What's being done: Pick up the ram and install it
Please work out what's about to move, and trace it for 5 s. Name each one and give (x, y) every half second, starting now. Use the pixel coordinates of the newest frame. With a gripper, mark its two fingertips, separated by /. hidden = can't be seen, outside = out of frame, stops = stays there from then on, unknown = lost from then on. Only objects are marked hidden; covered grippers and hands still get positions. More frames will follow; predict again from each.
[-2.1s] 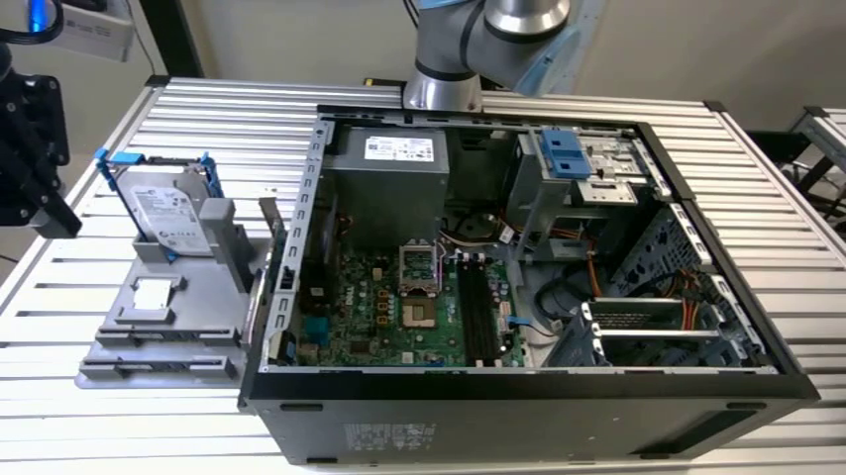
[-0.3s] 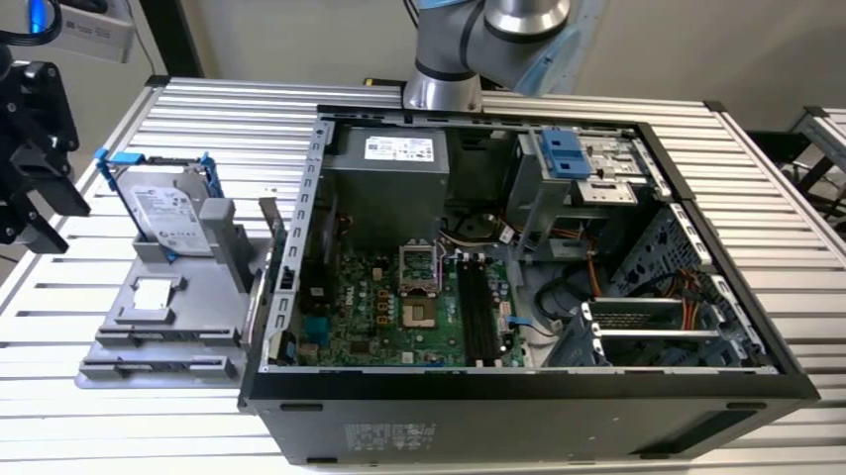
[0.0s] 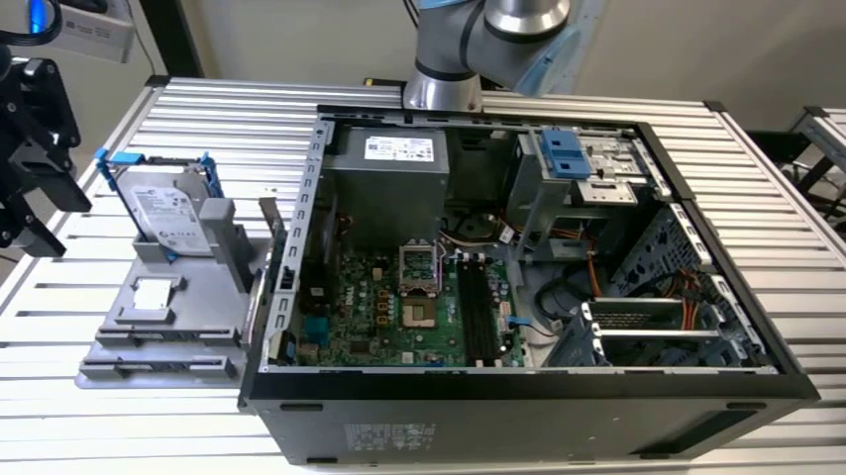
gripper: (82, 174)/(25, 267) (82, 176)/(26, 269) (83, 178)/(28, 271) (85, 184)/(30, 276) (88, 193)/(33, 284) (90, 200)/(35, 291) (94, 207)/(40, 298) (98, 213)/(45, 303) (103, 220)/(52, 309) (108, 227)/(59, 316) (112, 233)/(65, 321)

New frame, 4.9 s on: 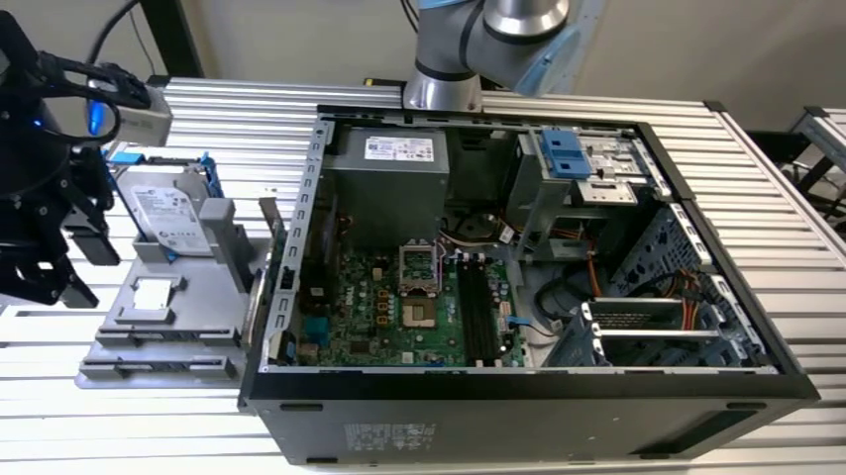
gripper: (111, 232)/(64, 320) (116, 238)/(70, 326) (121, 244)/(77, 331) (126, 250)/(83, 336) (130, 255)/(89, 340) (134, 259)/(95, 344) (139, 262)/(100, 346) (142, 266)/(105, 348) (145, 271)/(109, 352) (148, 276)/(113, 357) (149, 285)/(114, 367)

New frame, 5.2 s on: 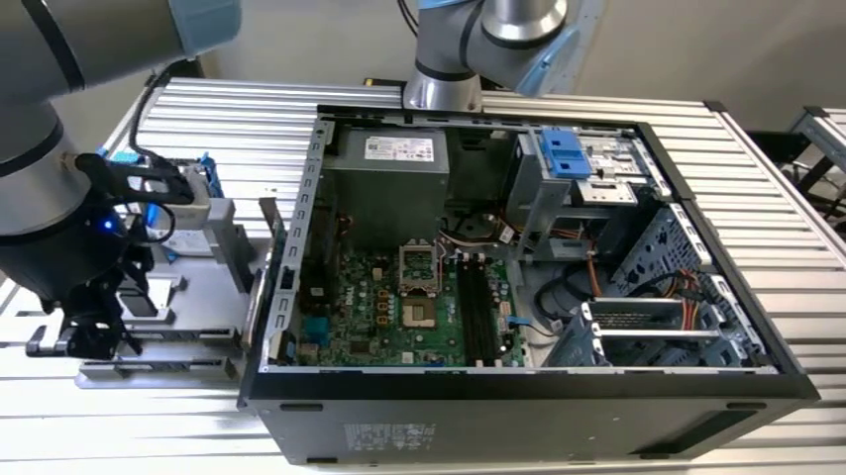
gripper: (149, 288)/(114, 370) (151, 294)/(117, 377) (154, 300)/(120, 383) (157, 304)/(124, 386) (160, 308)/(126, 389) (162, 312)/(130, 392) (165, 315)/(133, 395) (167, 318)/(136, 397) stops

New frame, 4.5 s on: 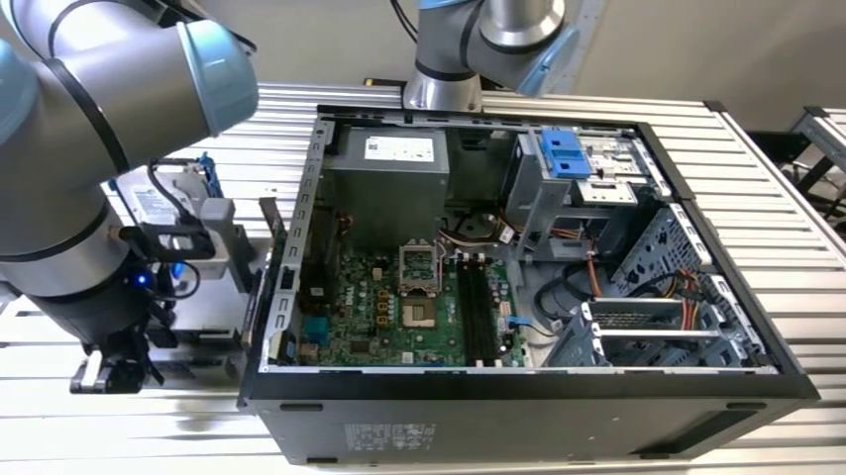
gripper: (170, 322)/(140, 400) (170, 322)/(140, 401) (170, 322)/(140, 401) (170, 322)/(140, 401) (170, 323)/(141, 401) (169, 323)/(142, 400) (161, 365)/(161, 365) (161, 365)/(161, 365) (158, 362)/(158, 362) (155, 359)/(155, 359) (153, 355)/(153, 355)

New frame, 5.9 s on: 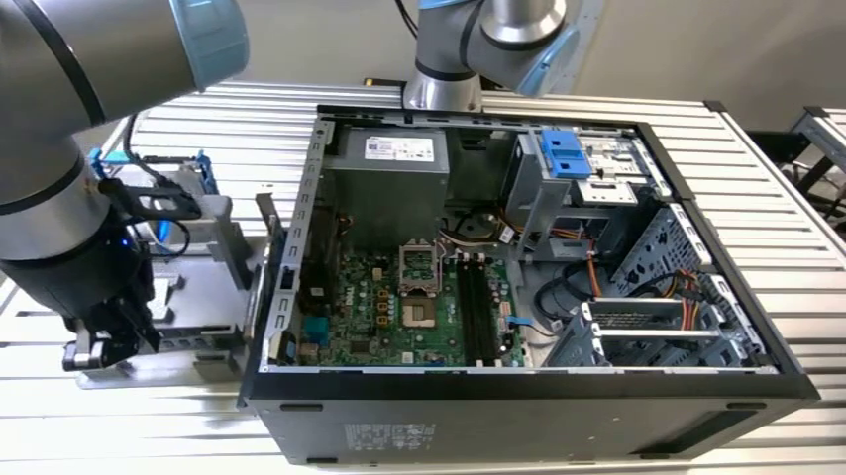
RAM stick: (139, 344) (129, 336) (119, 325) (109, 311) (99, 297) (86, 282) (71, 267) (59, 250) (47, 234) (34, 217) (52, 214)
gripper: (147, 346)/(147, 346) (138, 335)/(138, 335) (127, 323)/(127, 323) (116, 310)/(116, 310) (104, 296)/(104, 296) (91, 280)/(91, 280) (76, 262)/(76, 262) (59, 243)/(59, 243) (41, 222)/(41, 222) (33, 212)/(33, 212) (39, 210)/(39, 210)

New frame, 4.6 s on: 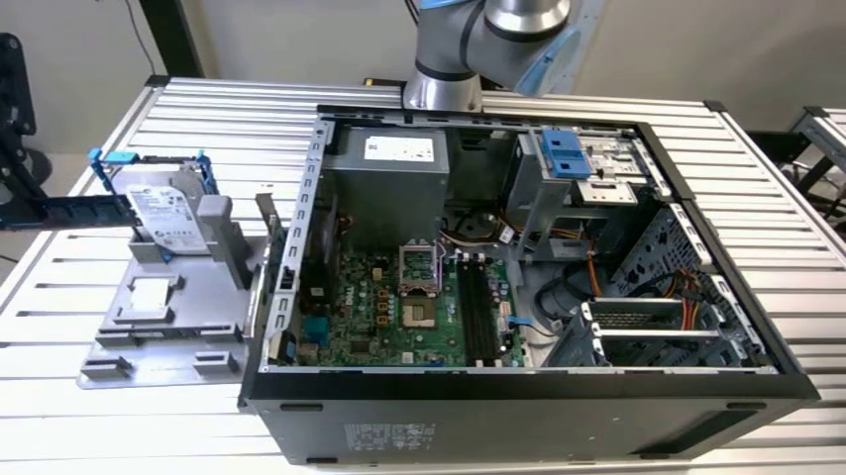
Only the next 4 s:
RAM stick: (32, 214) (58, 214) (83, 214) (109, 215) (135, 215) (174, 215) (211, 215) (246, 216) (280, 216)
gripper: (33, 211)/(33, 211) (45, 210)/(45, 210) (78, 211)/(78, 211) (114, 211)/(114, 211) (150, 212)/(150, 212) (186, 212)/(186, 212) (221, 213)/(221, 213) (256, 213)/(256, 213) (290, 214)/(290, 214)

